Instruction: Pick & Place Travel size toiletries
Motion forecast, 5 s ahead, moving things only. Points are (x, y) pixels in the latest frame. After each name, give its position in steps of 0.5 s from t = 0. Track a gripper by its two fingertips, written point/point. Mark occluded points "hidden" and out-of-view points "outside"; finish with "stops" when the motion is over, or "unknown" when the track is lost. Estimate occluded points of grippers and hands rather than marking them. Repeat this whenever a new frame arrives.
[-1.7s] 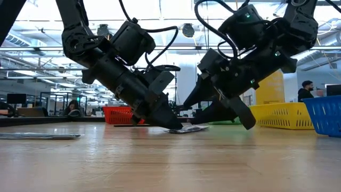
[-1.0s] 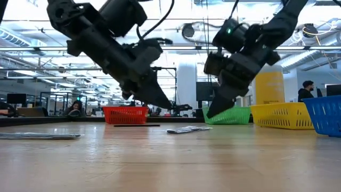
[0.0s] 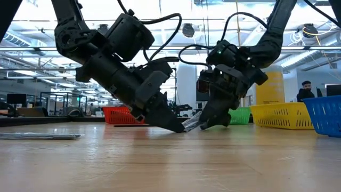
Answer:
small clear plastic packet: (194, 121) (208, 90) (263, 55) hidden hidden hidden hidden hidden hidden hidden hidden
robot's left gripper: (172, 142)/(172, 142) (154, 125)/(154, 125) (150, 104)/(155, 105) (152, 102)/(157, 102) (155, 99)/(160, 99) (156, 99)/(161, 99) (157, 97)/(162, 97) (157, 99)/(162, 99) (108, 68)/(112, 68) (47, 71)/(44, 69) (54, 95)/(29, 90)
robot's right gripper: (202, 117)/(202, 123) (202, 93)/(202, 93) (254, 46)/(254, 47) outside outside outside outside (275, 90)/(262, 92) (185, 61)/(185, 64) (157, 91)/(160, 92) (155, 95)/(158, 96)

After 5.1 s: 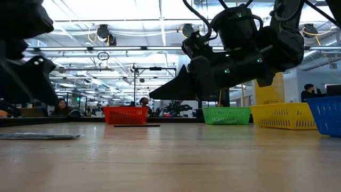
long toiletry in clear wrapper: (38, 136) (38, 136) (38, 136) (64, 128) (103, 115) (112, 113) (119, 110) (186, 80) (252, 50) (319, 20) hidden
robot's left gripper: (56, 103)/(28, 101) (66, 128)/(46, 139) (80, 134)/(73, 141) (94, 129)/(94, 129) (140, 93)/(140, 93) (147, 89)/(147, 89) (151, 83)/(151, 83) (156, 76)/(155, 75) (145, 70)/(149, 65) (148, 105)/(154, 104) (147, 111)/(153, 111)
robot's right gripper: (155, 95)/(158, 96) (156, 98)/(158, 98) (157, 100)/(159, 100) (157, 100)/(159, 100) (162, 101)/(162, 98) (155, 101)/(152, 90) (154, 98)/(151, 92) (154, 97)/(154, 97) (211, 65)/(211, 65) outside outside

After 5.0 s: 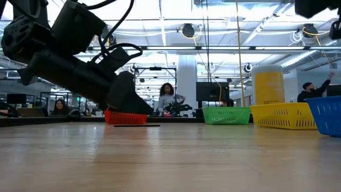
robot's right gripper: outside outside outside outside (328, 45)/(331, 70) (338, 54)/(338, 79) outside (309, 12)/(311, 44) (299, 76)/(299, 77) (331, 82)/(331, 83) outside

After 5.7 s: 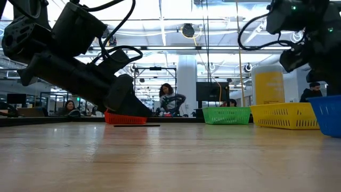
long toiletry in clear wrapper: hidden hidden (332, 81) (329, 86) (325, 92) (330, 79) (334, 76) (333, 84) (331, 93) (331, 93) hidden
robot's right gripper: outside outside outside (319, 66)/(314, 82) (304, 66)/(289, 89) (306, 62)/(305, 63) (323, 38)/(323, 40) outside (307, 28)/(294, 60) (339, 79)/(322, 93) outside

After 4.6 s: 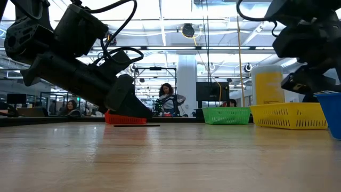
flat black comb: (137, 126) (137, 126) (137, 126) (137, 126) (137, 126) (137, 126) (137, 126) (137, 126) (137, 126) (141, 126) (151, 127)
robot's left gripper: (147, 115)/(153, 115) (147, 115)/(153, 115) (147, 115)/(153, 115) (148, 113)/(154, 113) (134, 84)/(140, 84) (133, 115)/(136, 119) (138, 128)/(140, 131) (143, 122)/(143, 122) (131, 120)/(131, 120) (140, 127)/(140, 127) (155, 130)/(155, 130)
robot's right gripper: (339, 82)/(322, 93) outside outside (331, 86)/(321, 91) (228, 51)/(225, 52) (205, 89)/(203, 88) (204, 89)/(202, 88) (203, 88)/(202, 87) (204, 89)/(202, 88) stops

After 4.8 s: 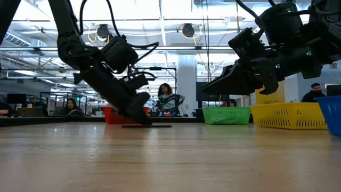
flat black comb: (147, 126) (157, 128) (165, 130) (165, 130) (165, 130) (165, 130) (164, 130) (162, 131) (162, 131) (161, 131) (166, 131)
robot's left gripper: (148, 130)/(148, 130) (161, 135)/(161, 135) (165, 140)/(165, 140) (164, 143)/(164, 143) (163, 146)/(163, 146) (163, 143)/(163, 143) (162, 120)/(162, 120) (152, 135)/(152, 135) (157, 144)/(157, 144) stops
robot's right gripper: (204, 89)/(203, 89) (196, 102)/(193, 100) (187, 116)/(182, 112) (182, 132)/(180, 125) (182, 129)/(180, 121) (182, 125)/(180, 116) (181, 125)/(178, 116) (180, 127)/(173, 116) (178, 127)/(169, 114) (170, 118)/(164, 105) (178, 123)/(172, 115)

